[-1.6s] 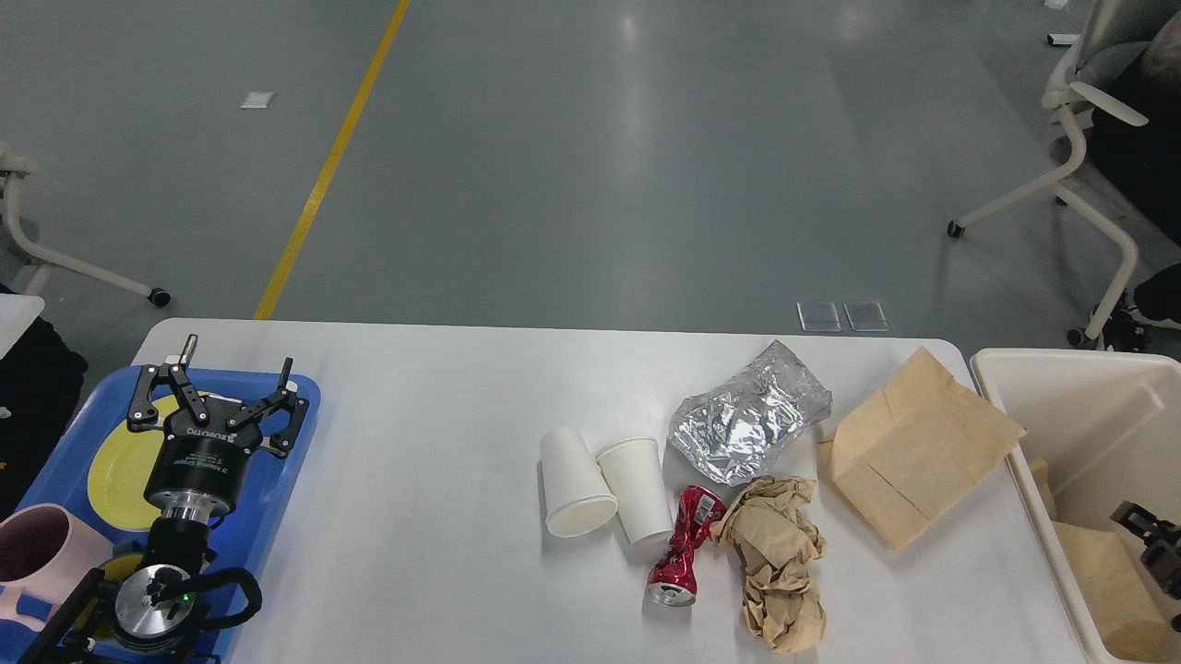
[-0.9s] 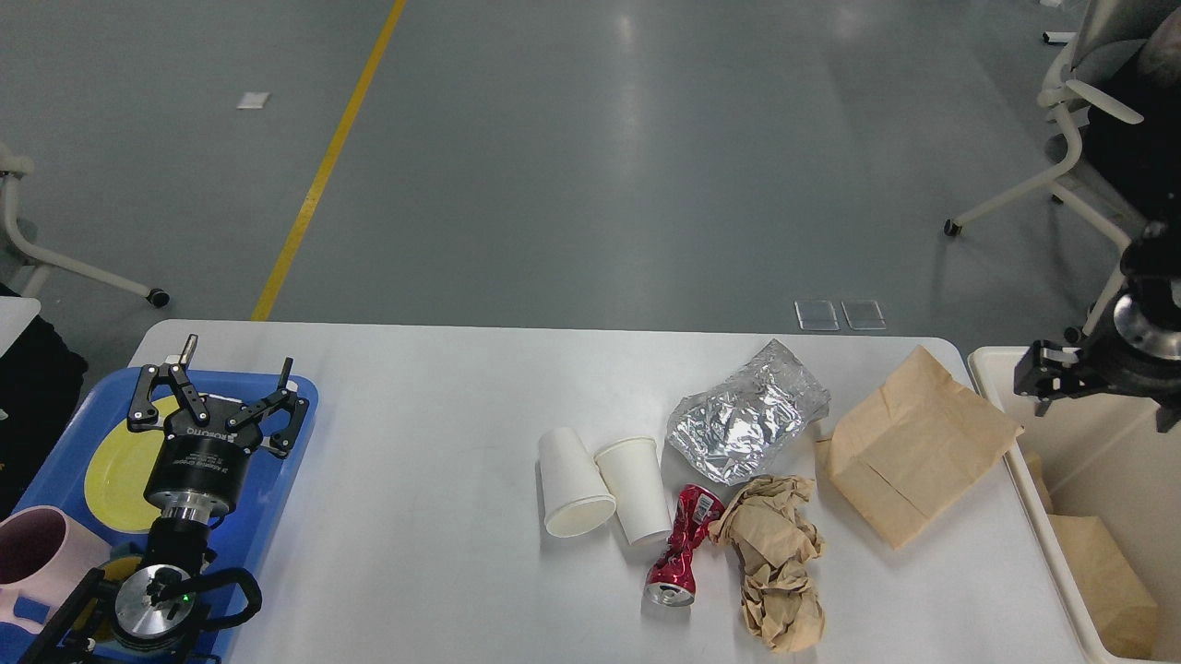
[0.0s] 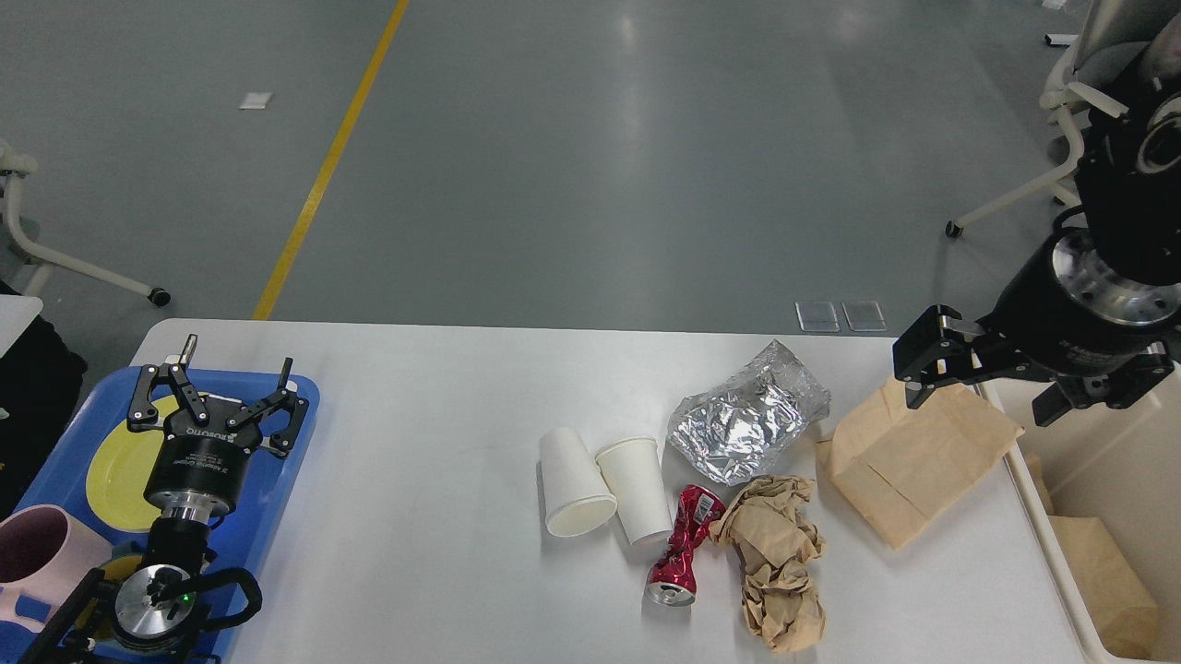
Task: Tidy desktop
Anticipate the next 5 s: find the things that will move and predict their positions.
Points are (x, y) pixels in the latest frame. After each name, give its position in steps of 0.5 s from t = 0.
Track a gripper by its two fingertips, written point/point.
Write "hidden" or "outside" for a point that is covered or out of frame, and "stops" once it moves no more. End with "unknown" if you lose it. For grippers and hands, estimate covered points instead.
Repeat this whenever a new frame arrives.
brown paper bag: (921, 446) (921, 446) (921, 446) (916, 456) (906, 481) (900, 499) (951, 500) (1055, 421) (1060, 388) (1154, 317) (1175, 372)
robot's right gripper: (915, 392)/(1033, 408) (938, 388)/(1033, 414) (874, 369)/(942, 406) (865, 408)/(928, 446) (879, 468)/(911, 489) (882, 503)/(882, 503) (937, 508)/(937, 508) (1030, 439)/(1030, 439) (1012, 419)/(1012, 419) outside outside

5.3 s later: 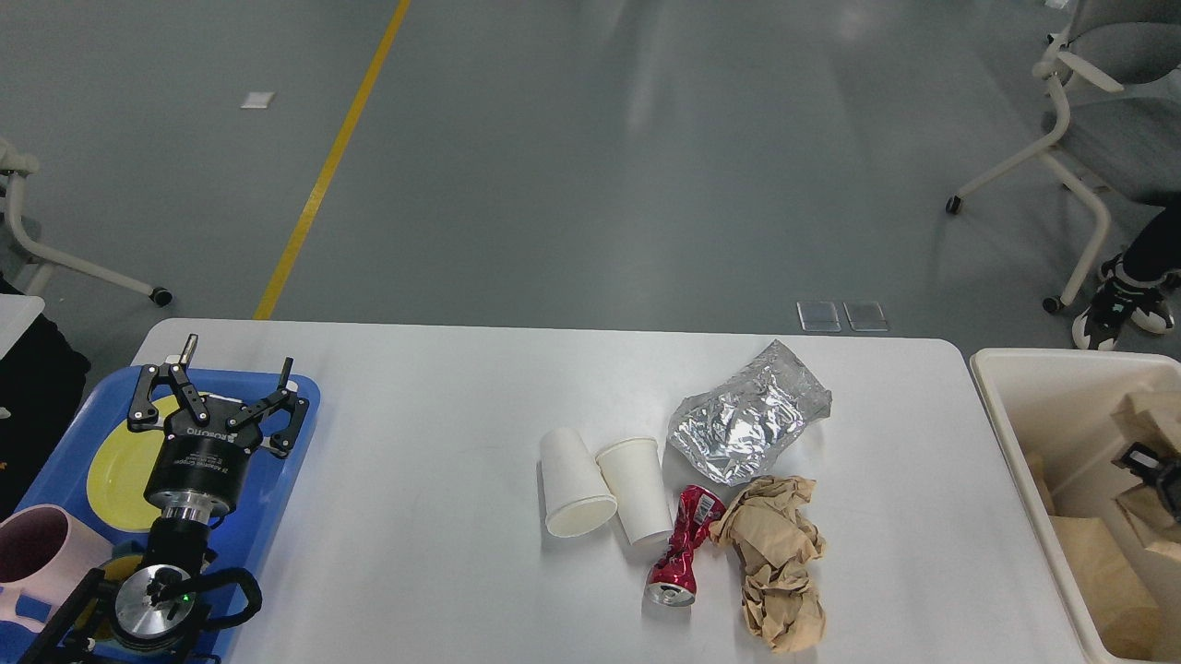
brown paper bag: (1157, 470) (1151, 498) (1145, 525) (1105, 545) (1084, 526) stops
robot's right gripper: (1177, 487)/(1177, 487) (1144, 532)/(1144, 532) (1129, 505)/outside (1134, 497)/outside (1052, 417)/(1139, 453) (928, 403)/(1024, 411) (903, 408)/(1013, 407) (858, 404)/(967, 418) (871, 431)/(974, 446) (788, 548)/(875, 563) (747, 590)/(827, 606)

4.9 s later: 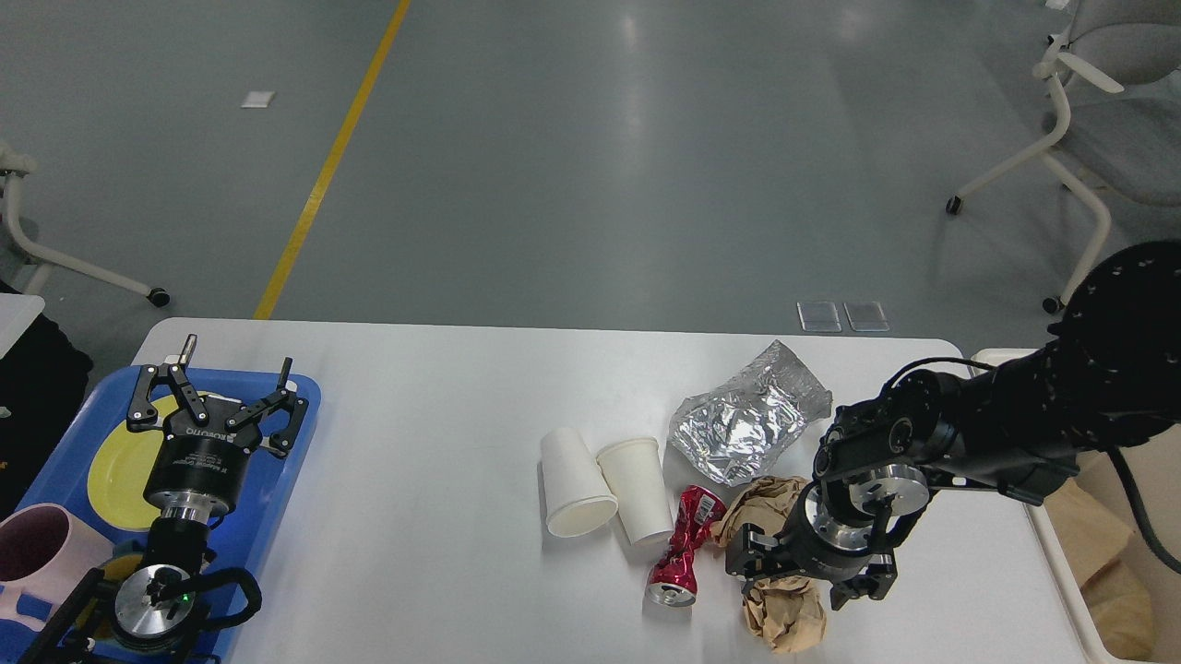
crumpled brown paper: (784, 610) (783, 621) (773, 628) (810, 586) (936, 453) (1044, 387) (1129, 409) (1137, 473) (1125, 513) (1128, 541) (1126, 574)
robot's right gripper: (749, 582)/(831, 597) (755, 605)/(808, 616) (771, 628)/(771, 628) (797, 587)/(797, 587) (949, 426)/(949, 426) (1033, 365)/(1033, 365) (1159, 403)/(1159, 403) (1141, 444)/(1141, 444) (1119, 497)/(1133, 507) (1097, 493)/(1169, 547) (1090, 450)/(1164, 501)

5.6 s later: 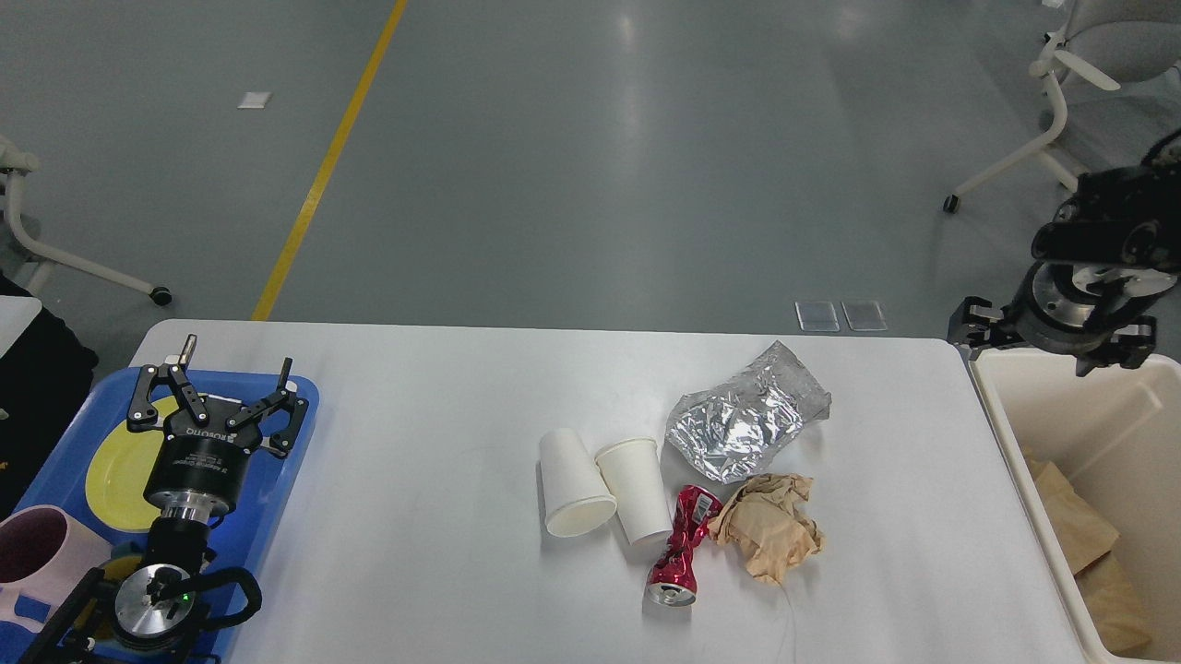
crumpled brown paper: (770, 527) (770, 527) (770, 527) (770, 527) (768, 528) (763, 532) (764, 538) (798, 533) (896, 478) (958, 422) (1001, 382)
robot's right gripper: (972, 343)/(1072, 355) (891, 296)/(1002, 312) (865, 333)/(972, 338) (833, 404)/(929, 409) (782, 486)/(859, 496) (738, 503)/(810, 519) (769, 531)/(769, 531) (801, 522)/(801, 522) (901, 458)/(901, 458) (953, 387)/(953, 387) (999, 361)/(999, 361)

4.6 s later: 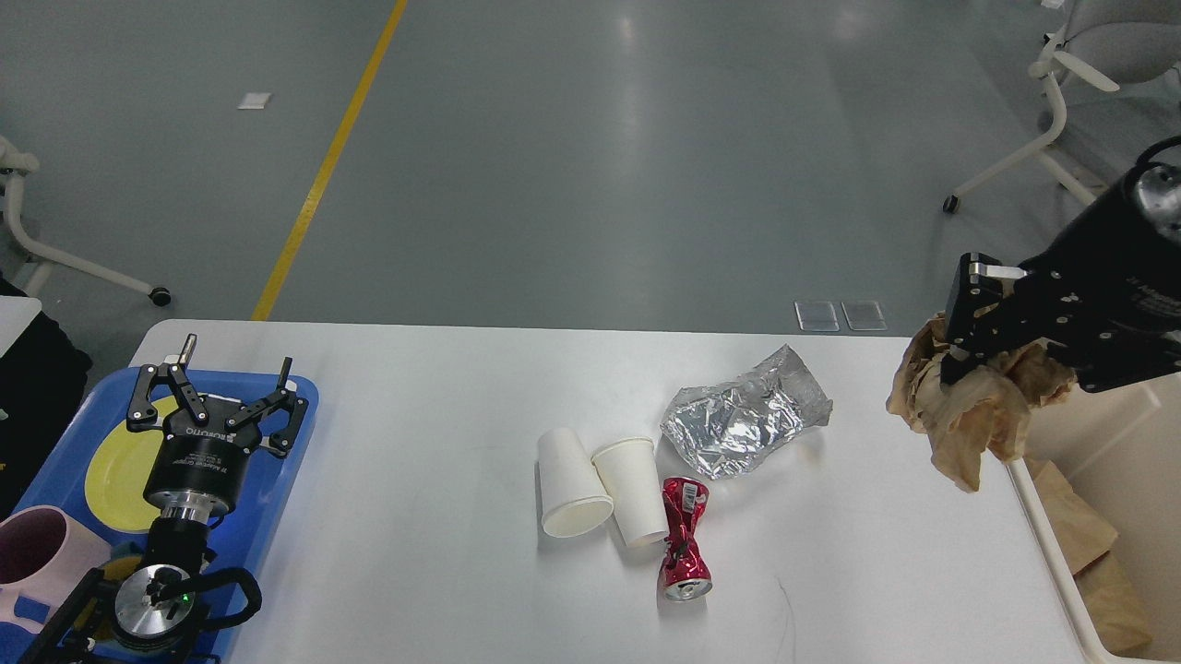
crumpled brown paper: (974, 397) (1011, 376) (1079, 389) (1148, 401) (1135, 446) (1108, 500) (1106, 536) (1111, 540) (1107, 564) (1102, 590) (1102, 590)
robot's right gripper: (973, 374)/(973, 374) (1011, 356)/(1011, 356) (1100, 340)/(1100, 340) outside (1164, 436)/(1164, 436) (1111, 489)/(1111, 489) (1104, 540)/(1106, 542) (1087, 505)/(1161, 553) (1108, 458)/outside (1058, 391)/(1141, 429) (901, 324)/(998, 321)

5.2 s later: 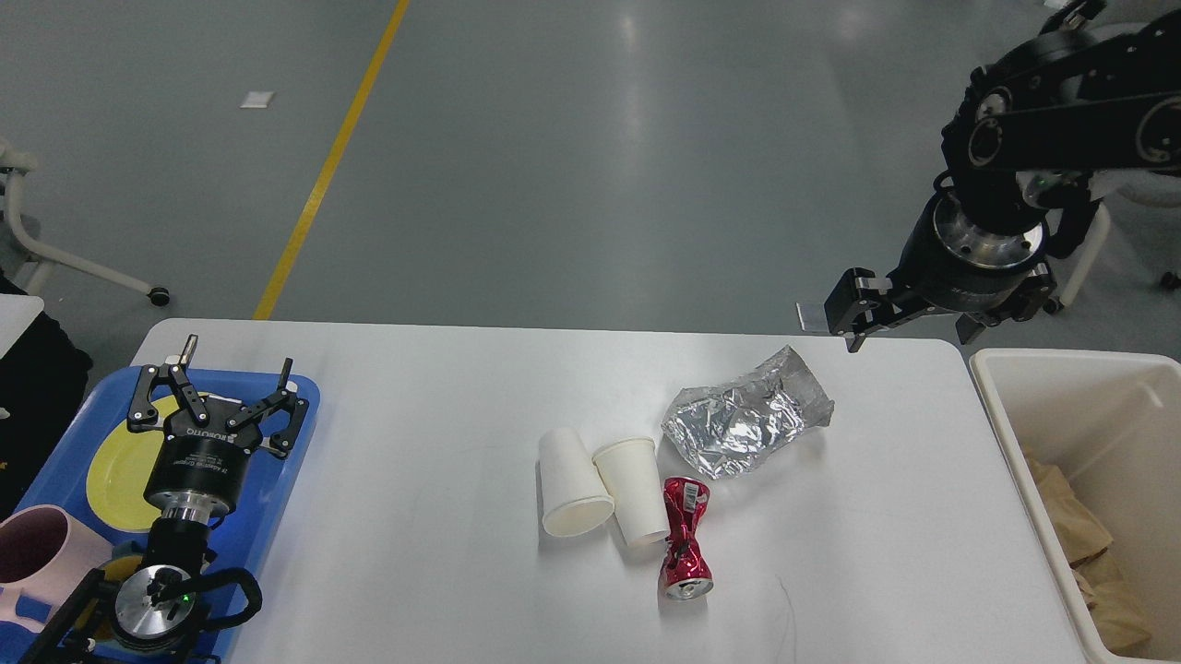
silver foil bag: (747, 415) (747, 415) (747, 415) (747, 415) (747, 415) (746, 415) (746, 415) (740, 424) (831, 359) (871, 337) (899, 330)
crushed red can: (685, 539) (685, 539) (685, 539) (685, 539) (685, 539) (685, 539) (685, 539) (681, 563) stops
robot's right gripper: (858, 333)/(959, 326) (801, 324)/(915, 315) (796, 320)/(911, 312) (755, 333)/(843, 353) (755, 416)/(816, 450) (746, 419)/(794, 463) (774, 447)/(781, 455) (774, 450)/(774, 450) (896, 363)/(896, 363) (944, 322)/(944, 322) (1007, 339)/(1007, 339)

